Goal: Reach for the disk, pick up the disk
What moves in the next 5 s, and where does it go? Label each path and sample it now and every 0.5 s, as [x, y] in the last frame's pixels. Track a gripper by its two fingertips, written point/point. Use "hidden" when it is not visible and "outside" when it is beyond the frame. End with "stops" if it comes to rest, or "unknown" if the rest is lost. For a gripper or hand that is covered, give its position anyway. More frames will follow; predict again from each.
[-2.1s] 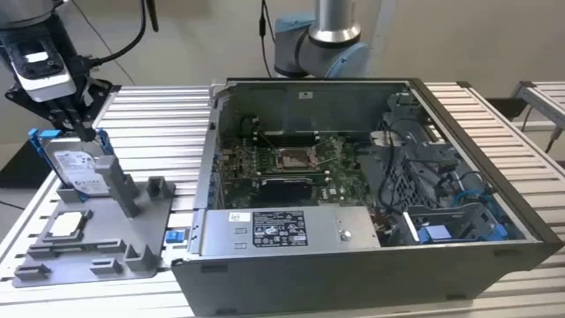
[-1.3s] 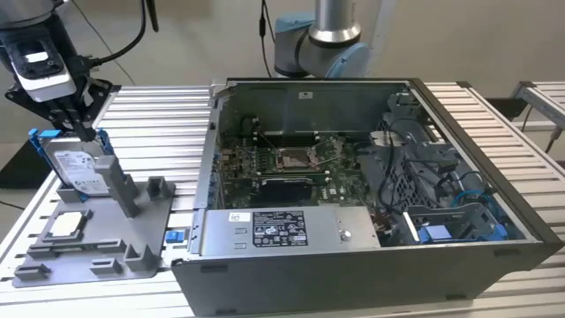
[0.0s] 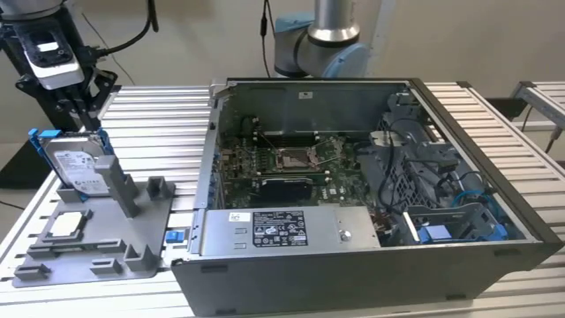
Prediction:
gripper: [95, 127]/[95, 127] [86, 124]/[86, 124] [72, 125]/[72, 125] [61, 125]/[61, 125] [56, 124]/[56, 124] [51, 124]/[51, 124] stops

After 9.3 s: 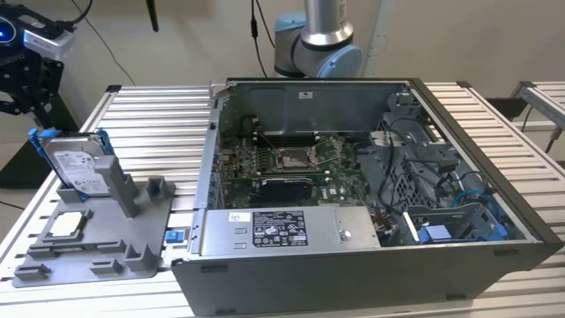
gripper: [47, 125]/[47, 125] [48, 125]/[48, 125] [48, 126]/[48, 126] [48, 126]/[48, 126] [48, 126]/[48, 126] [48, 126]/[48, 126] [48, 126]/[48, 126] [55, 107]/[32, 136] [56, 105]/[30, 137] [57, 106]/[31, 139] [59, 111]/[34, 143]

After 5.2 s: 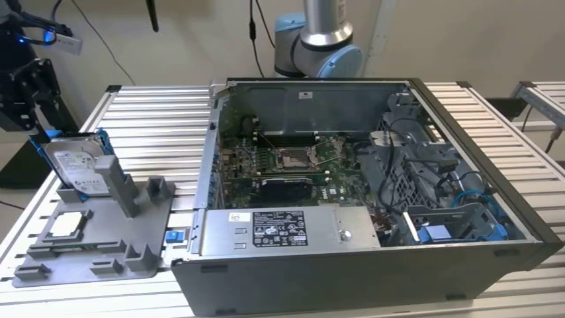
gripper: [60, 112]/[36, 145] [63, 116]/[39, 149] [65, 121]/[43, 153] [68, 125]/[46, 157] [71, 128]/[50, 161] [74, 132]/[54, 165] [76, 134]/[57, 167] [77, 135]/[58, 168] [77, 135]/[58, 168] [72, 157]/[72, 157] [73, 157]/[73, 157]

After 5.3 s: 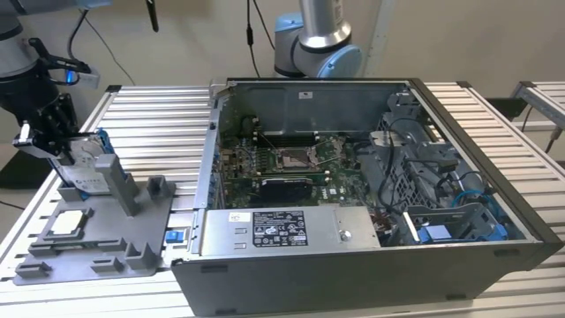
hard disk in blue caddy: [82, 163] [83, 163] [83, 163] [83, 163] [84, 163] [84, 163] [84, 163] [84, 162] [83, 158] [80, 155] [78, 151]
gripper: [73, 157]/[73, 157] [73, 157]/[73, 157] [73, 157]/[73, 157] [73, 158]/[73, 158] [73, 157]/[73, 157] [73, 156]/[73, 156] [73, 156]/[73, 156] [73, 155]/[73, 155] [71, 152]/[71, 152] [69, 149]/[69, 149] [66, 145]/[66, 145]

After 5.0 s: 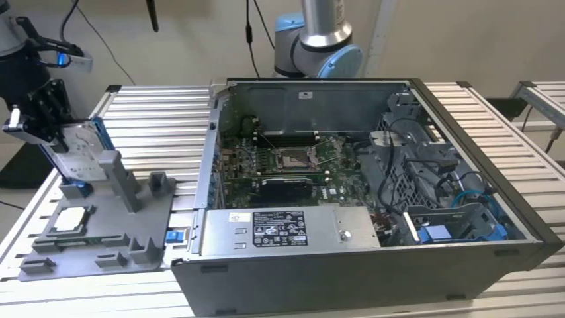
hard disk in blue caddy: [78, 151] [75, 147] [73, 143] [71, 139] [69, 134] [66, 130] [64, 125] [62, 120] [58, 113] [54, 105] [49, 98]
gripper: [66, 145]/[66, 145] [63, 140]/[63, 140] [61, 137]/[61, 137] [59, 134]/[59, 134] [55, 128]/[55, 128] [53, 124]/[53, 124] [49, 118]/[49, 118] [45, 112]/[45, 112] [40, 104]/[40, 104] [36, 98]/[36, 98] [31, 90]/[31, 90]

